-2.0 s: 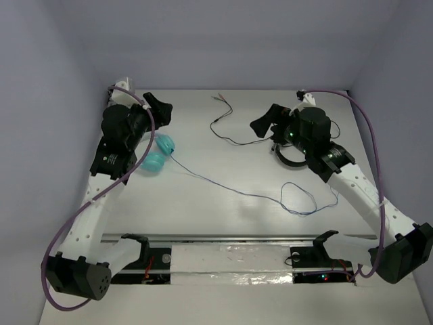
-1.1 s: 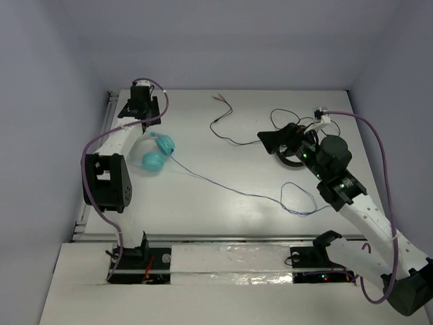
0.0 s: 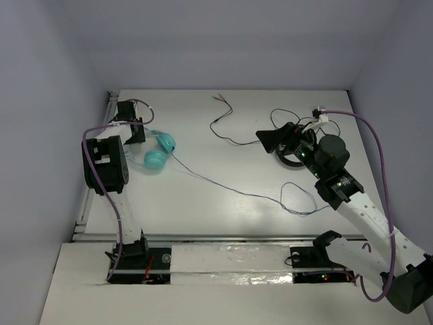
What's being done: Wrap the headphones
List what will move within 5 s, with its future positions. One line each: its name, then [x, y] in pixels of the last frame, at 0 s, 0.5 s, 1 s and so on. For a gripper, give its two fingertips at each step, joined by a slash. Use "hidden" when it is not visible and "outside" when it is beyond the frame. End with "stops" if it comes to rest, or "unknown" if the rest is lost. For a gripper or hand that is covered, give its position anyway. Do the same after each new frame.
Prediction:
teal cat-ear headphones with blue cable: [154, 151] [160, 135] [188, 120] [197, 116] [198, 111] [199, 107] [201, 112] [200, 111] [212, 129] [226, 162] [234, 186]
robot's left gripper: [134, 143]/[140, 142] [140, 142]/[141, 142] [166, 120]/[167, 120] [173, 119]/[174, 119] [174, 111]/[175, 111] [173, 93]/[173, 92] [183, 131]/[184, 130] [182, 122]/[183, 121] [188, 139]/[189, 139] [206, 164]/[207, 164] [218, 176]/[219, 176]
robot's right gripper: [258, 130]/[275, 129] [265, 130]/[268, 130] [242, 141]/[256, 137] [233, 144]/[248, 136] [228, 161]/[237, 156] [232, 156]/[236, 155] [222, 165]/[222, 165] [205, 192]/[205, 192] [208, 204]/[208, 204] [229, 182]/[229, 182] [227, 191]/[227, 191]

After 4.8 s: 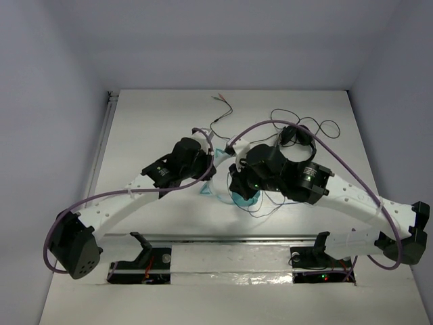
teal cat-ear headphones with blue cable: [234, 182] [233, 192] [233, 202] [233, 198] [235, 183] [236, 173] [232, 147] [221, 117] [208, 111] [210, 138] [223, 172]
robot's left gripper: [213, 170]/[214, 170] [214, 175]/[215, 176] [214, 185]/[215, 185] [213, 181]/[214, 182] [212, 158]/[212, 159] [212, 158]/[212, 158] [208, 134]/[209, 135] [190, 112]/[191, 112] [178, 111]/[179, 110] [178, 142]/[179, 142] [192, 169]/[193, 169]
robot's right gripper: [230, 186]/[230, 186] [241, 189]/[241, 189] [254, 177]/[257, 175] [254, 168]/[258, 167] [238, 179]/[252, 173] [228, 180]/[238, 174] [230, 188]/[230, 188] [220, 207]/[220, 207] [219, 218]/[219, 218] [213, 217]/[213, 217] [225, 188]/[225, 188]

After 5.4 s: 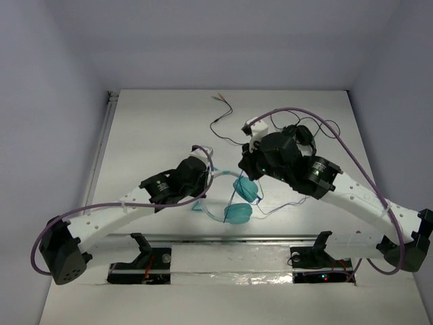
teal cat-ear headphones with blue cable: [233, 198] [233, 204] [235, 205] [236, 182] [239, 167] [239, 159] [239, 147] [236, 139] [233, 134] [227, 124] [212, 122]
robot's left gripper: [204, 186]/[205, 186] [210, 187]/[211, 188] [216, 185]/[216, 185] [215, 164]/[216, 164] [218, 149]/[219, 150] [214, 143]/[214, 143] [213, 136]/[214, 136] [208, 128]/[209, 128] [205, 123]/[206, 123] [198, 117]/[199, 117] [179, 115]/[180, 114]
robot's right gripper: [240, 163]/[240, 163] [249, 159]/[249, 159] [251, 169]/[256, 167] [246, 182]/[254, 179] [240, 178]/[251, 175] [239, 179]/[254, 178] [227, 189]/[231, 188] [236, 184]/[248, 183] [240, 174]/[257, 174] [238, 188]/[238, 188] [223, 216]/[223, 216]

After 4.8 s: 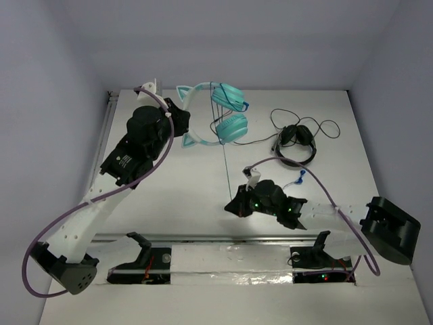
teal cat-ear headphones with blue cable: [218, 114] [202, 133] [224, 183] [231, 205] [232, 207] [237, 202] [237, 181] [234, 160] [238, 153] [239, 154] [243, 145]
robot's left gripper: [186, 113]/[187, 112] [171, 138]/[172, 138] [193, 176]/[194, 176] [206, 190]/[207, 191] [209, 190]/[210, 190] [216, 181]/[217, 182] [210, 158]/[211, 158] [204, 144]/[205, 144] [209, 136]/[210, 136] [213, 139]/[214, 139] [215, 134]/[216, 134]
robot's right gripper: [226, 207]/[226, 207] [227, 216]/[227, 216] [233, 194]/[233, 194] [247, 179]/[247, 179] [264, 168]/[266, 167] [245, 176]/[250, 175] [239, 182]/[246, 181] [247, 182]/[258, 179] [241, 178]/[259, 176] [229, 175]/[230, 175] [229, 170]/[229, 170]

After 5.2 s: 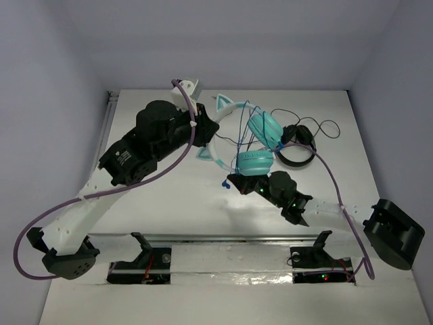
teal cat-ear headphones with blue cable: [246, 137] [228, 126] [217, 142] [226, 177] [234, 194] [237, 187] [240, 188] [242, 201] [242, 197] [234, 182] [226, 175]
robot's left gripper: [216, 124]/[217, 125] [190, 114]/[191, 114] [187, 140]/[189, 140] [203, 183]/[204, 183] [211, 190]/[212, 190] [212, 189]/[213, 189] [218, 188]/[219, 188] [218, 193]/[219, 194] [216, 190]/[217, 190] [204, 179]/[205, 179] [199, 173]/[200, 173]
robot's right gripper: [229, 175]/[229, 175] [225, 206]/[225, 206] [223, 208]/[223, 208] [221, 184]/[221, 184] [228, 162]/[228, 162] [231, 154]/[231, 154] [235, 149]/[235, 150] [231, 142]/[238, 149] [234, 139]/[240, 143] [257, 143]/[258, 143] [266, 155]/[269, 157]

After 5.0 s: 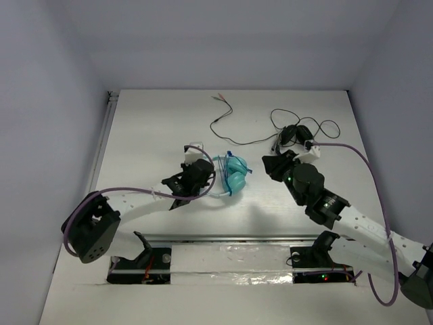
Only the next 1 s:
robot's left gripper: [199, 173]/[200, 173] [197, 170]/[204, 169] [177, 154]/[200, 151]
robot's right gripper: [266, 155]/[269, 156] [269, 157]/[273, 159] [280, 145]/[297, 150]

